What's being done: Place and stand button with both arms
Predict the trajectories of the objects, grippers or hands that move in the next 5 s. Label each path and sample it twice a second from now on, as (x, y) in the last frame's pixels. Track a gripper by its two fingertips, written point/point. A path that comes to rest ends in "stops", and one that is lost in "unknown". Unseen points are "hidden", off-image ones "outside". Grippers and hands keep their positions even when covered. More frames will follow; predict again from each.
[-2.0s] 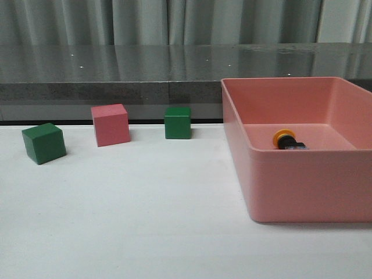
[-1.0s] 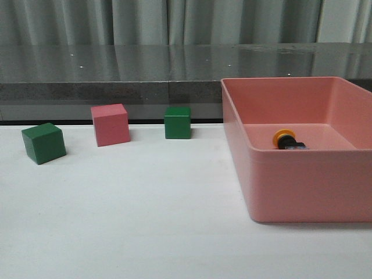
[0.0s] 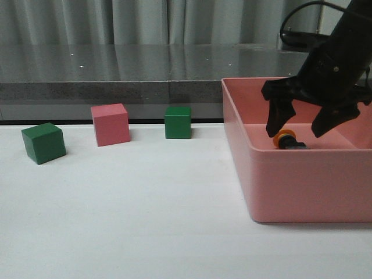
yellow-capped push button: (290, 142) (233, 139) (176, 136) (119, 133) (122, 169) (123, 177) stops
robot's right gripper: (277, 131)/(313, 133) (282, 153)/(307, 154) (223, 49)/(241, 45) (126, 143)/(130, 126) (123, 167)/(125, 156) (122, 99)/(130, 88) outside outside stops

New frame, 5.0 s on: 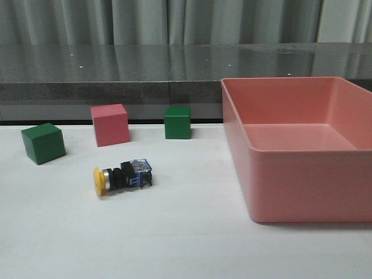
yellow-capped push button: (123, 177) (123, 177) (123, 177) (123, 177) (123, 177) (123, 177) (123, 177) (121, 167) (111, 118) (93, 109) (91, 137)
robot's left gripper: outside outside (22, 70)/(44, 82) (76, 93)/(95, 103) (115, 146)/(116, 170) (119, 163)/(124, 187) (120, 173)/(127, 195) (119, 177)/(124, 192) (115, 136)/(118, 146) (76, 94)/(68, 108) (90, 132)/(75, 145)

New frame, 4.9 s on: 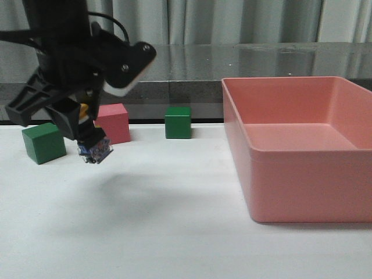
yellow-capped push button: (90, 134) (92, 148) (94, 162) stops
robot's left gripper: (85, 118)/(71, 131) (93, 141)/(77, 153) (101, 136)/(73, 156) (37, 92)/(28, 103) outside outside outside stops

